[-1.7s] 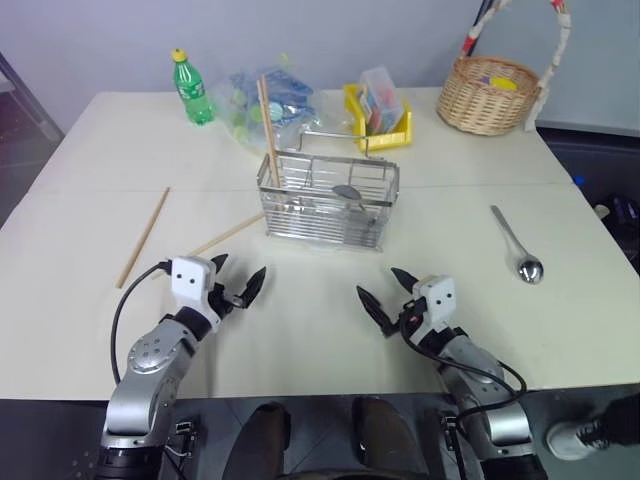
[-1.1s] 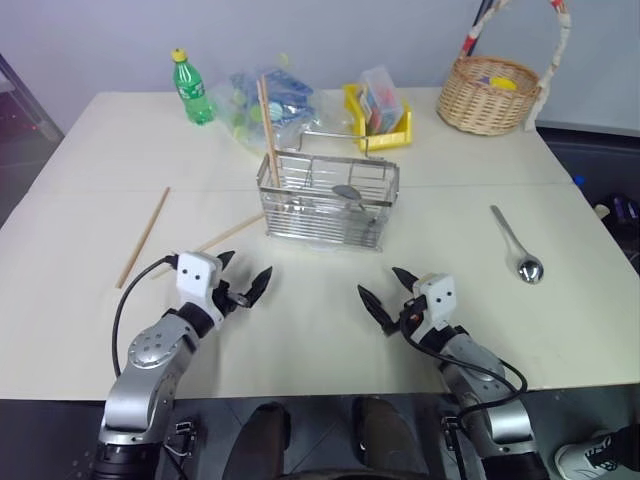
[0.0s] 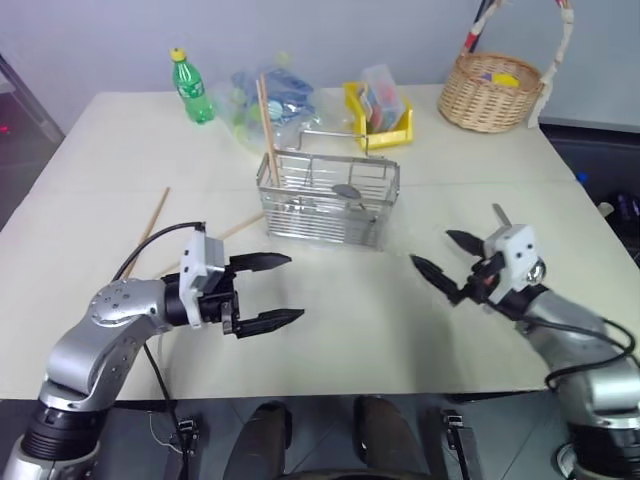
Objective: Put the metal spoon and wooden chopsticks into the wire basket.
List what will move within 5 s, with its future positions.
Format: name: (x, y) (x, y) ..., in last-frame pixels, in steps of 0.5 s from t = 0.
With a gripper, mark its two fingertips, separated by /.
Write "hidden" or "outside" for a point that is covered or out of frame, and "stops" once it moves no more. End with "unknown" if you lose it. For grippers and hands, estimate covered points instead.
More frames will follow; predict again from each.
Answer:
metal spoon: (518, 246) (518, 246) (518, 246) (518, 246) (520, 244) (523, 241) (523, 241) (520, 113) (427, 94) (360, 97) (357, 141)
left gripper: (292, 259)/(305, 311) (301, 234)/(320, 285) (297, 224)/(320, 271) (292, 219)/(317, 264) (290, 215)/(317, 259) (291, 213)/(318, 257) (295, 222)/(319, 270) (283, 215)/(306, 258) (264, 206)/(291, 244) (252, 199)/(281, 235) (251, 200)/(281, 235)
right gripper: (410, 255)/(446, 231) (459, 234)/(491, 213) (477, 225)/(513, 206) (488, 226)/(524, 204) (503, 232)/(523, 223) (511, 233)/(516, 230) (511, 233)/(516, 230) (512, 113)/(517, 107) (418, 90)/(426, 86) (349, 86)/(361, 83) (338, 98)/(366, 90)

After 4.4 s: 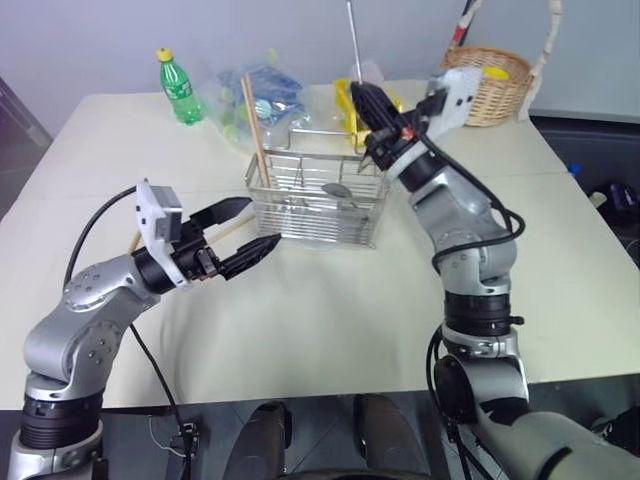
metal spoon: (360, 88) (358, 132) (355, 176) (351, 185) stops
left gripper: (252, 199)/(281, 235) (251, 200)/(281, 235) (250, 201)/(281, 235) (227, 196)/(262, 225) (195, 202)/(234, 222) (171, 213)/(214, 228) (170, 213)/(212, 228) (176, 214)/(213, 235) (188, 222)/(216, 248) (197, 223)/(220, 250) (204, 230)/(223, 257)
right gripper: (351, 83)/(360, 82) (340, 96)/(365, 89) (329, 108)/(370, 96) (348, 107)/(394, 83) (368, 176)/(403, 136) (377, 280)/(394, 225) (376, 297)/(393, 240) (367, 296)/(389, 243) (361, 298)/(385, 247) (358, 295)/(385, 245) (359, 291)/(387, 243)

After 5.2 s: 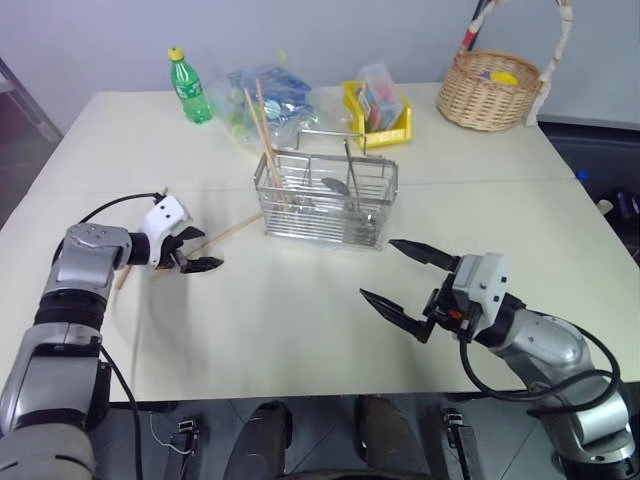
wooden chopstick: (208, 246) (207, 249) (197, 219) (175, 97) (235, 68) (281, 82) (295, 121) (298, 136) stops
left gripper: (206, 234)/(224, 261) (213, 245)/(215, 248) (201, 219)/(204, 222) (175, 104)/(179, 107) (234, 52)/(239, 54) (279, 87)/(286, 88) (282, 98)/(309, 106) (230, 11)/(270, 14) (97, 130)/(147, 135) (55, 219)/(108, 218) (91, 236)/(139, 236)
right gripper: (360, 289)/(388, 241) (359, 290)/(388, 241) (360, 290)/(389, 242) (365, 283)/(395, 236) (382, 254)/(420, 214) (386, 246)/(427, 211) (383, 243)/(425, 209) (373, 244)/(414, 206) (357, 283)/(382, 228) (391, 289)/(410, 236) (405, 293)/(428, 243)

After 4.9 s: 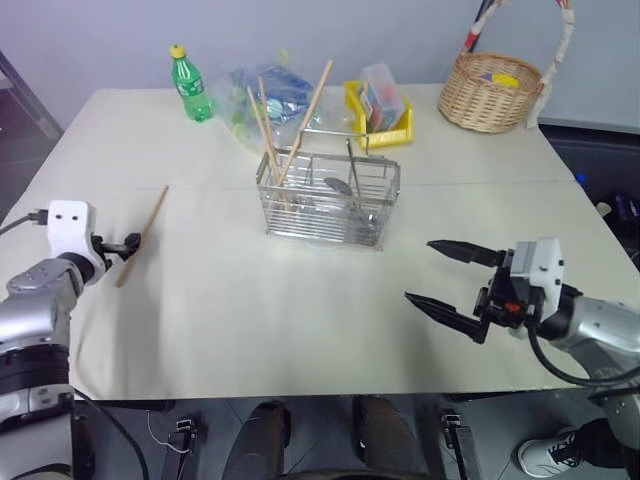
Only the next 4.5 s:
wooden chopstick: (143, 237) (143, 237) (147, 232) (133, 156) (182, 30) (248, 54) (285, 78) (299, 87) (311, 146) (313, 153)
left gripper: (88, 235)/(137, 235) (109, 241)/(150, 243) (142, 239)/(147, 240) (130, 166)/(136, 168) (180, 11)/(187, 13) (246, 54)/(253, 56) (280, 90)/(287, 91) (291, 109)/(299, 110) (286, 104)/(315, 116) (226, 52)/(266, 67)
right gripper: (405, 293)/(427, 243) (408, 290)/(431, 241) (408, 288)/(433, 240) (407, 285)/(434, 238) (419, 260)/(455, 222) (427, 235)/(472, 206) (426, 234)/(472, 206) (418, 241)/(462, 211) (412, 236)/(456, 206) (419, 225)/(462, 198)

